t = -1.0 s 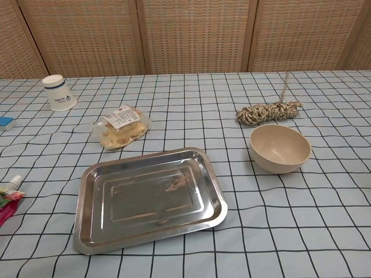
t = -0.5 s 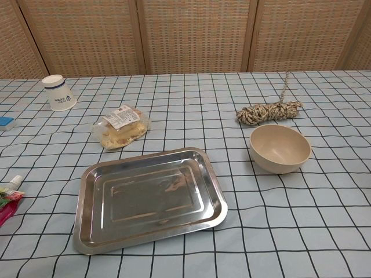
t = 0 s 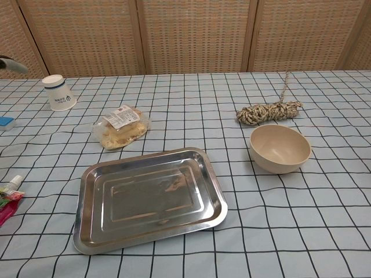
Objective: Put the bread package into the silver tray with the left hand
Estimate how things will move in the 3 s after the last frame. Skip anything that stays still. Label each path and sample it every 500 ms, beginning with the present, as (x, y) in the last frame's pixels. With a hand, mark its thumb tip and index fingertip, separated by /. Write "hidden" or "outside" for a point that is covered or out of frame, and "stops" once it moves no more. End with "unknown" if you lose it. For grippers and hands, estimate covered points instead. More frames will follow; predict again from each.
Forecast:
bread in clear plastic package: (121, 127) (121, 127) (121, 128) (127, 128) (145, 126) (154, 191) (153, 192)
left robot hand: (0, 116)/(27, 71) (66, 124)/(102, 80) (97, 137)/(130, 103) (110, 140)/(144, 110) (124, 140)/(165, 107) (128, 193)/(187, 147) (92, 162)/(143, 103)

